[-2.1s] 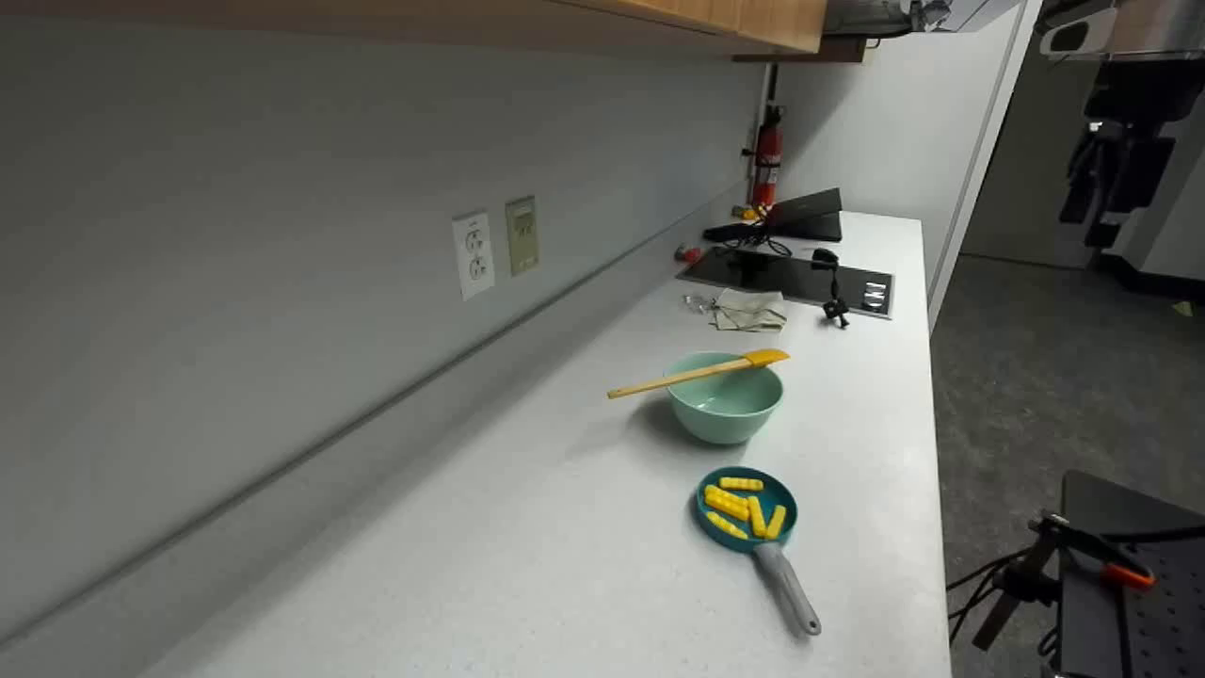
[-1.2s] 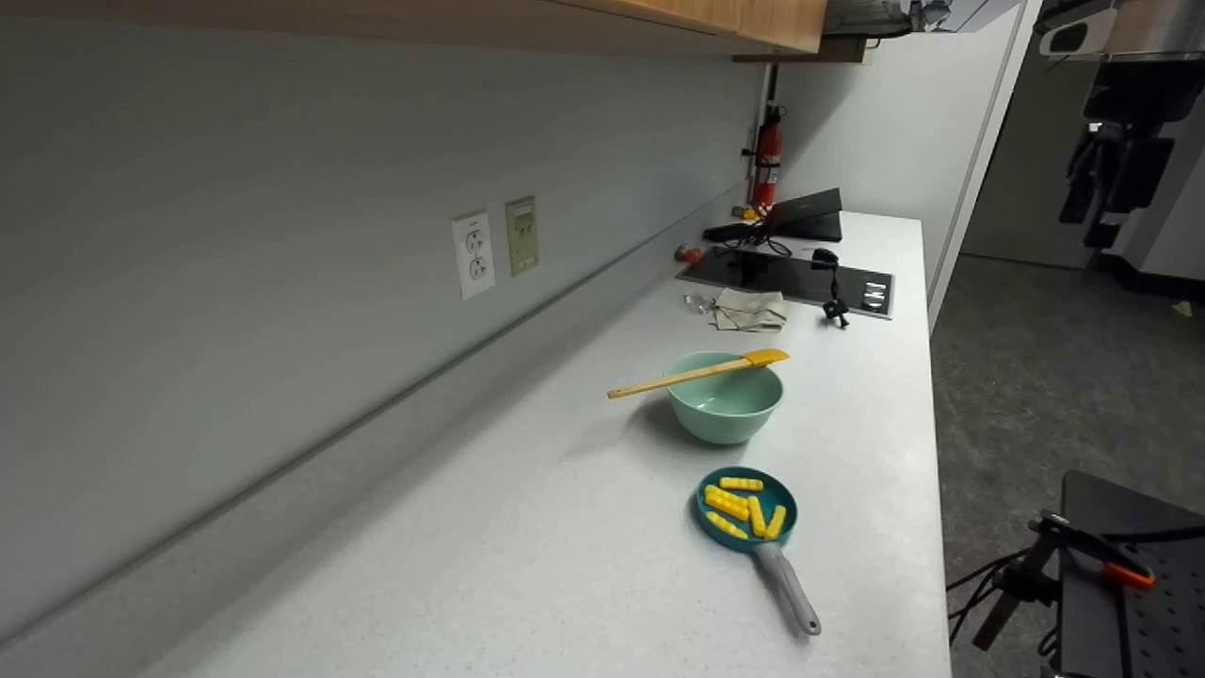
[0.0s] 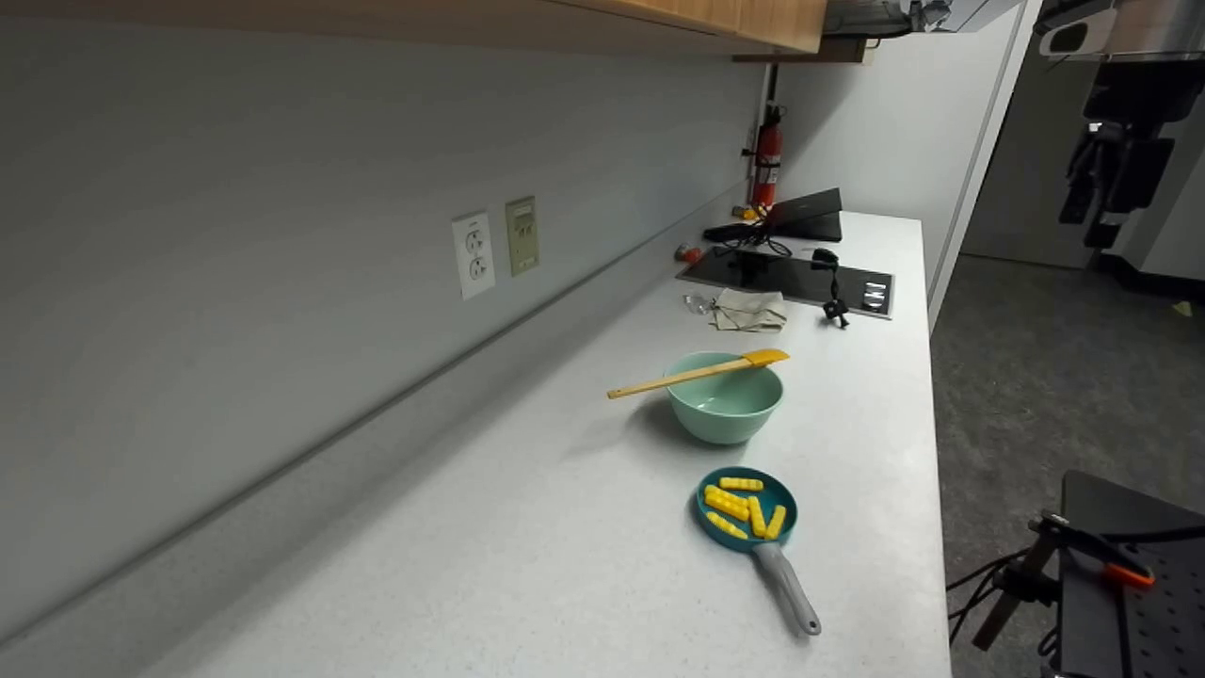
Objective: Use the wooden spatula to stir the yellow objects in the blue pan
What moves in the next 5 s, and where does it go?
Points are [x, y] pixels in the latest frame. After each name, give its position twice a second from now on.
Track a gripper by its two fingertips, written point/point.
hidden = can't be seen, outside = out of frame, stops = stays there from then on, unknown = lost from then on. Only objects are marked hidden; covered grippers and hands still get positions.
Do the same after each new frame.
gripper: [1074, 222]/[1098, 245] [1074, 222]/[1098, 245] [1074, 222]/[1098, 245] [1071, 228]/[1096, 253] [1069, 236]/[1094, 263] [1008, 259]/[1036, 292] [919, 284]/[950, 323] [914, 286]/[946, 326] [898, 297]/[928, 336] [817, 297]/[841, 332] [762, 322]/[775, 358]

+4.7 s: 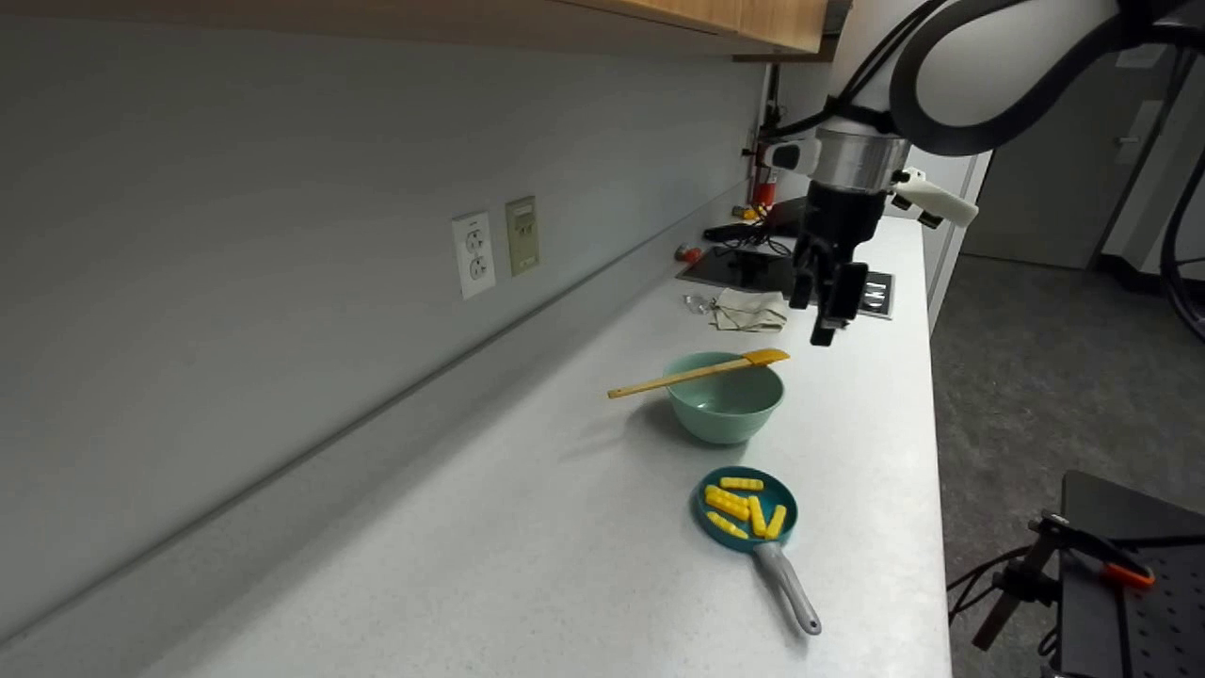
gripper: [798, 309]/[819, 344] [752, 328]/[763, 364] [753, 330]/[764, 367] [740, 341]/[751, 374] [710, 348]/[721, 378] [701, 363]/[712, 394] [682, 349]/[693, 381] [652, 356]/[663, 390] [643, 367]/[654, 401] [648, 366]/[657, 396] [649, 383]/[656, 406]

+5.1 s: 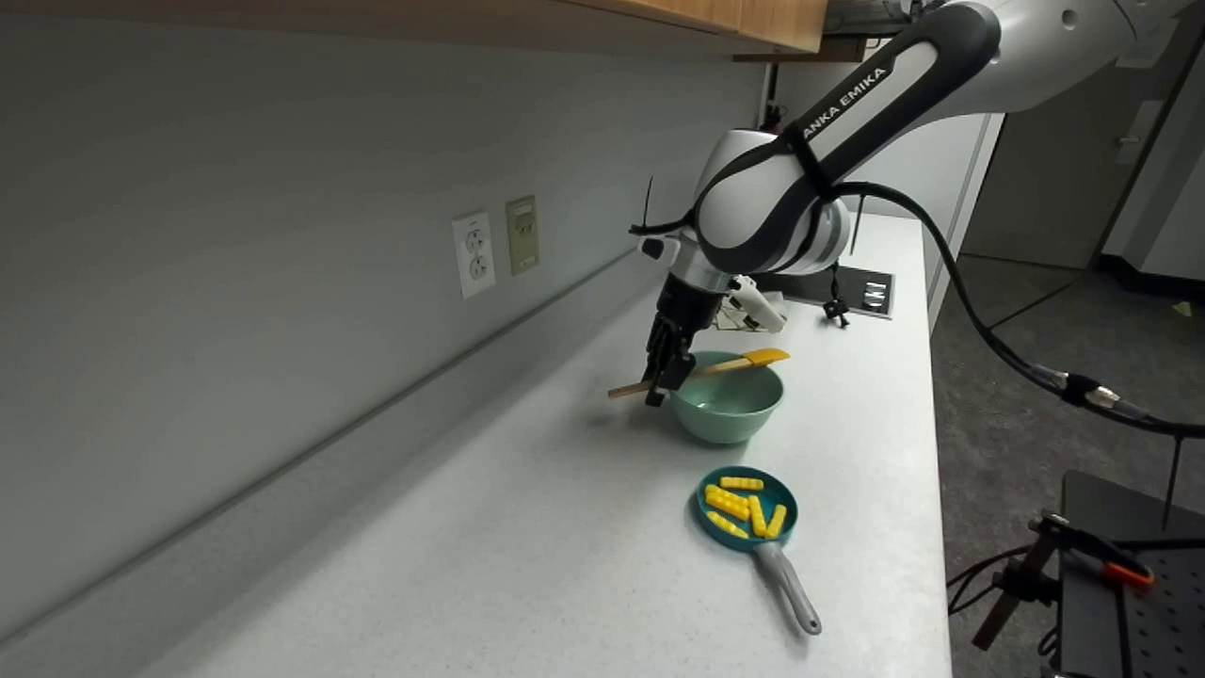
wooden spatula with yellow head: [700, 373] [709, 378] [705, 365] [713, 361] [724, 382] [735, 423] [715, 464] [701, 478] [696, 486] [697, 492] [683, 493]
gripper: [648, 389]/[653, 407] [647, 398]/[649, 404] [641, 382]/[644, 389] [648, 372]/[651, 379] [647, 396]/[650, 403] [662, 446]/[666, 454] [640, 493]/[647, 503] [625, 508]/[634, 517] [654, 515]/[666, 520] [656, 522]/[671, 526] [647, 522]/[663, 525]

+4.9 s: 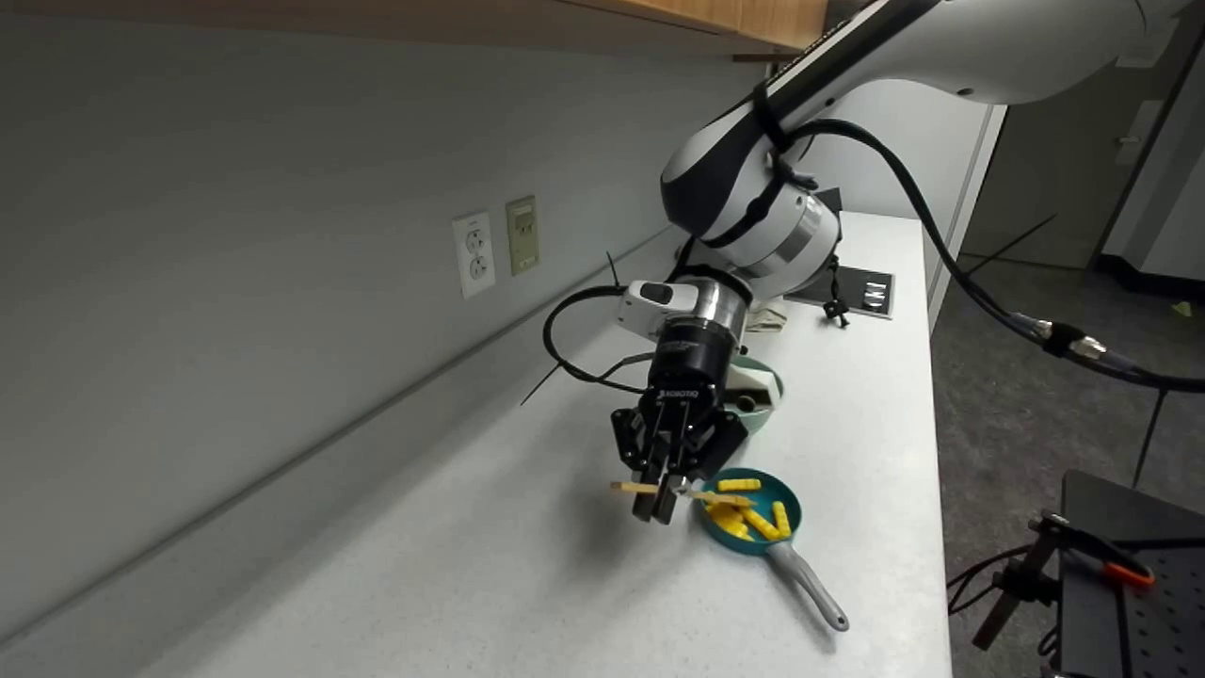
wooden spatula with yellow head: [683, 493] [682, 486] [678, 484] [668, 477] [652, 466] [649, 463] [653, 460] [654, 467] [655, 473] stops
gripper: [648, 523]/[664, 526] [644, 514]/[659, 517] [642, 512]/[656, 515] [621, 499]/[634, 503] [599, 479]/[611, 483] [595, 473]/[607, 477] [601, 467]/[612, 471] [610, 467]/[620, 471] [606, 486]/[617, 491] [595, 488]/[607, 493] [591, 477]/[603, 482]

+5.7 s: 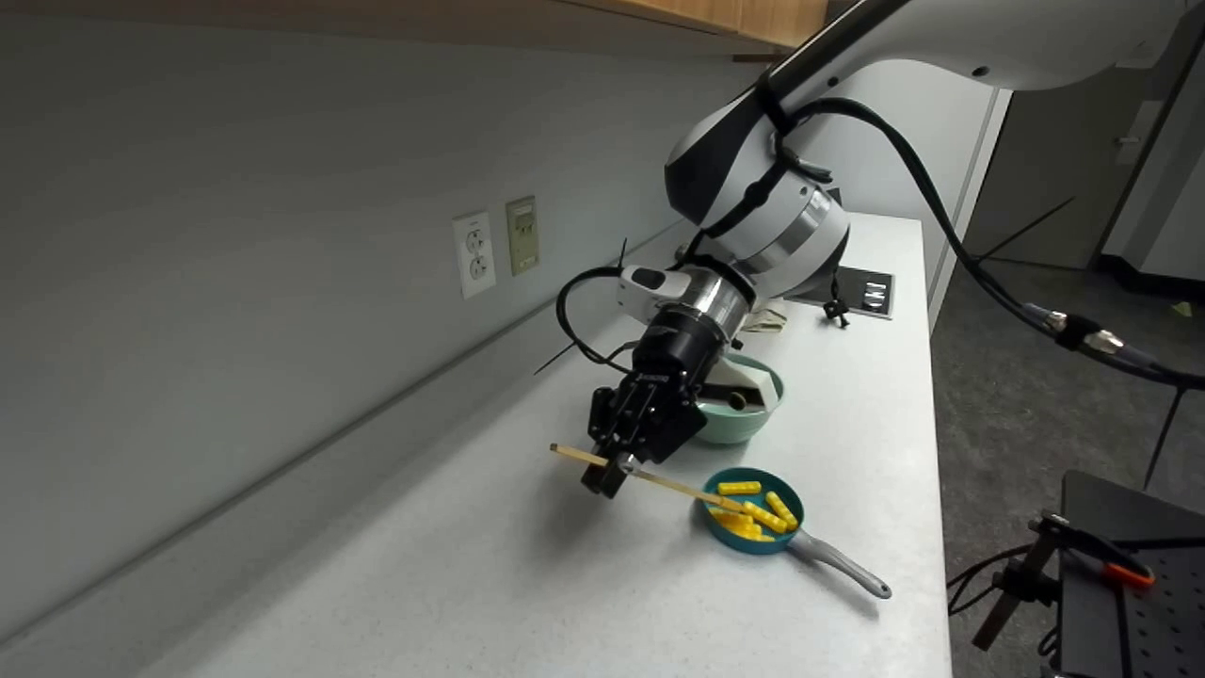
wooden spatula with yellow head: [653, 478] [653, 490] [651, 492] [646, 474] [650, 467] [655, 462] [677, 484] [650, 484] [626, 475] [630, 470] [636, 466]
blue pan with grey handle: [774, 524] [774, 524] [770, 524] [767, 524] [760, 524] [754, 525] stops
yellow crinkle fry: [738, 522] [738, 521] [738, 516] [724, 502] [725, 499] [727, 497] stops
yellow crinkle fry: [747, 533] [749, 533] [751, 535] [741, 528] [730, 523] [720, 518] stops
yellow crinkle fry: [766, 518] [764, 516] [761, 514] [759, 514] [754, 514] [748, 514] stops
gripper: [595, 494]/[607, 498] [595, 506]/[606, 509] [596, 508]/[606, 512] [593, 490]/[603, 494] [596, 481]/[606, 485] [599, 475]/[609, 480] [622, 505]/[633, 510] [599, 510]/[610, 515] [567, 490]/[578, 495] [570, 482]/[581, 486] [585, 471]/[595, 472]

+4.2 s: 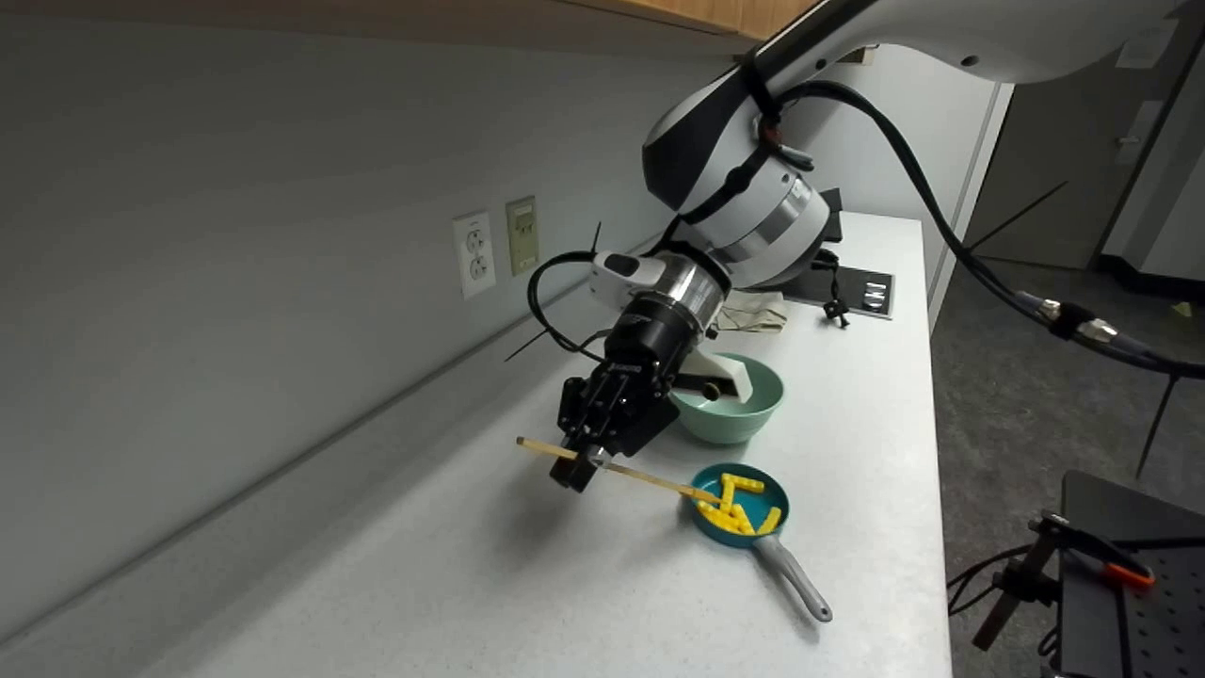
wooden spatula with yellow head: [621, 471] [635, 469] [635, 464] [634, 458] [633, 451] [633, 441] [633, 431] [642, 425] [657, 420] [695, 416] [760, 412]
blue pan with grey handle: [753, 525] [753, 525] [747, 516] [741, 506] [737, 498] [738, 493] stops
yellow crinkle fry: [744, 484] [744, 484] [748, 479] [752, 473] [756, 468] stops
yellow crinkle fry: [727, 493] [727, 493] [728, 485] [729, 476] [731, 468] stops
yellow crinkle fry: [719, 518] [719, 518] [717, 509] [714, 499] [712, 490] [712, 484] stops
yellow crinkle fry: [740, 518] [742, 520] [739, 510] [736, 499] [735, 490] [736, 486] stops
yellow crinkle fry: [768, 520] [768, 520] [764, 512] [759, 503] [755, 496] [757, 492] stops
gripper: [564, 487]/[575, 491] [579, 478]/[589, 481] [583, 467]/[593, 468] [583, 466]/[593, 468] [577, 464]/[588, 468] [580, 466]/[591, 470] [589, 446]/[599, 449] [581, 436]/[591, 441] [600, 431]/[610, 437] [648, 455]/[660, 459] [722, 455]/[735, 459]

